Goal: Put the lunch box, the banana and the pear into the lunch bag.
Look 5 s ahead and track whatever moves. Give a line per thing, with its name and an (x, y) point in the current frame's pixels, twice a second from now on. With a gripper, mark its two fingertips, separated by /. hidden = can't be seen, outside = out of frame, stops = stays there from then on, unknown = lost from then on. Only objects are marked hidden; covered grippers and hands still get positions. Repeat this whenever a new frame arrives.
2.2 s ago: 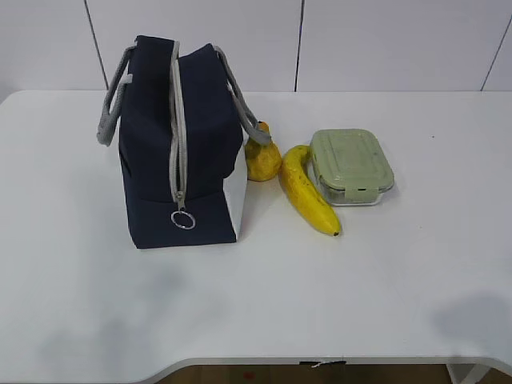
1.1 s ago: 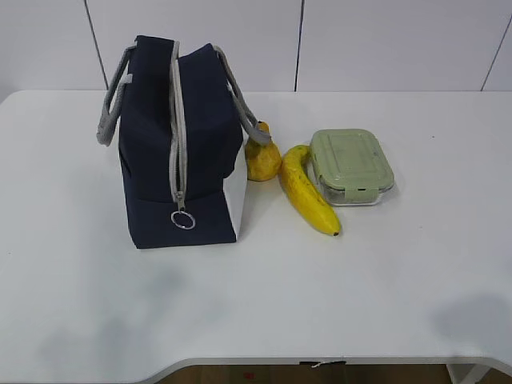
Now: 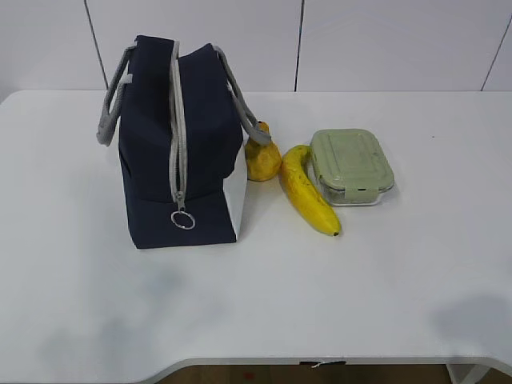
robot's right gripper: outside outside outside outside outside outside outside (500, 157)/outside (492, 151)/outside (487, 168)/outside (465, 143)/(500, 149)

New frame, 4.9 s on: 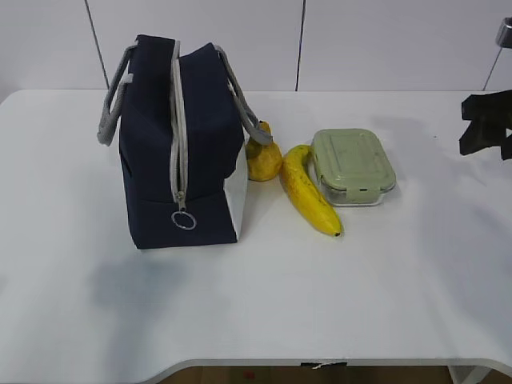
robot's right gripper: (472, 148)/(509, 152) (432, 138)/(459, 147) (417, 140)/(445, 149) (416, 144)/(441, 154) (406, 134)/(427, 152) (398, 136)/(417, 155) (391, 142)/(409, 163) (391, 141)/(408, 163) (383, 142)/(400, 163) (372, 145)/(390, 164) (368, 155)/(386, 175)

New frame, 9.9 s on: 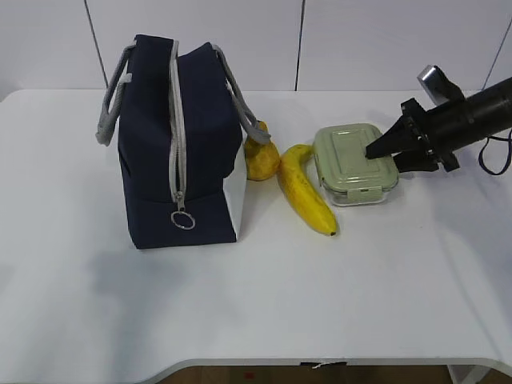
green-lidded lunch box: (355, 164) (364, 139) (371, 120) (367, 111) (365, 105) (365, 99) (358, 102) (341, 85) (315, 60) (289, 37) (275, 41)
navy lunch bag: (182, 144) (182, 144) (182, 144) (182, 144) (182, 144) (182, 144) (180, 144) (185, 142) (191, 141) (198, 139) (205, 133)
robot's left gripper: outside outside outside/(28, 114) (56, 70)/(88, 60) (102, 57)/(131, 43) (124, 86)/(155, 71) (132, 98)/(160, 84) (148, 90)/(149, 89) (164, 86)/(164, 86) (178, 82)/(178, 81) (187, 66)/(187, 66)
robot's right gripper: (376, 153)/(387, 165) (385, 129)/(397, 141) (393, 111)/(405, 122) (395, 97)/(408, 108) (385, 93)/(399, 103) (388, 87)/(403, 97) (381, 88)/(396, 98) (379, 68)/(393, 80) (346, 37)/(360, 52) (321, 19)/(334, 37) (306, 9)/(319, 28)

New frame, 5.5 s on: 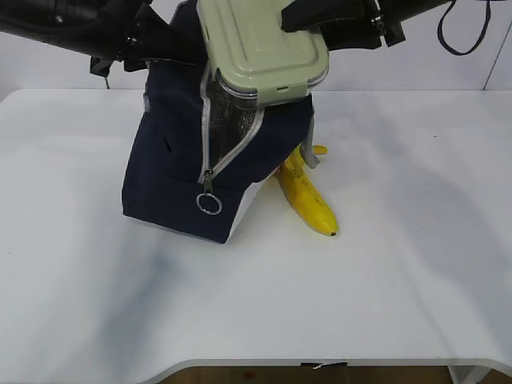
green-lidded lunch box: (262, 45) (264, 69) (271, 89) (268, 107) (252, 104) (239, 98) (239, 95) (239, 91) (246, 105) (235, 133) (222, 153)
navy lunch bag: (211, 128) (207, 128) (209, 130) (208, 127) (205, 125) (198, 118) (204, 118) (212, 118) (220, 130) (226, 140) (217, 146)
robot's left gripper: (194, 56)/(194, 56) (195, 55)/(195, 55) (196, 55)/(196, 55) (196, 55)/(196, 55) (197, 57)/(198, 57) (198, 55)/(199, 55) (214, 54)/(215, 54) (215, 47)/(215, 47) (226, 58)/(226, 58) (231, 67)/(231, 67) (221, 75)/(221, 75)
robot's right gripper: (297, 20)/(310, 38) (295, 53)/(308, 67) (300, 73)/(314, 84) (296, 92)/(309, 104) (278, 87)/(291, 99) (262, 83)/(276, 94) (259, 68)/(272, 80) (259, 67)/(273, 79) (266, 86)/(280, 95) (247, 121)/(261, 129) (237, 146)/(251, 152)

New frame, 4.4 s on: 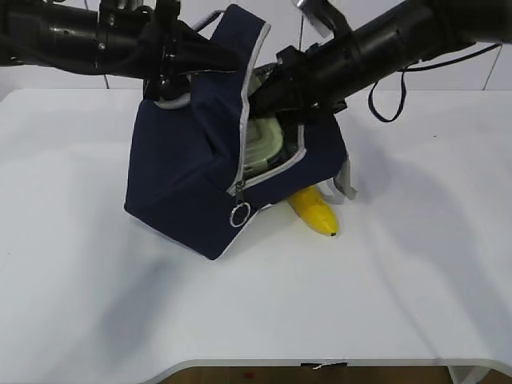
green-lidded lunch box: (238, 128) (226, 147) (218, 157) (215, 159) (213, 161) (209, 163) (206, 165) (202, 168) (195, 168) (186, 168) (178, 168)
navy lunch bag: (228, 138) (220, 144) (216, 147) (216, 147) (216, 147) (215, 147) (210, 147) (202, 147) (196, 146) (186, 146) (173, 150)
robot's left gripper: (234, 65)/(234, 65) (219, 71)/(219, 71) (224, 76)/(224, 76) (217, 73)/(217, 73) (217, 73)/(217, 73) (217, 75)/(217, 74) (202, 81)/(202, 81) (189, 86)/(189, 86) (189, 87)/(189, 87) (155, 81)/(155, 81) (143, 103)/(143, 102)
robot's right gripper: (258, 107)/(272, 114) (236, 139)/(250, 145) (239, 157)/(253, 162) (238, 164)/(253, 170) (237, 164)/(253, 170) (232, 161)/(250, 170) (231, 122)/(248, 132) (244, 99)/(261, 108) (307, 77)/(326, 85) (328, 96)/(349, 101) (335, 101)/(357, 106)

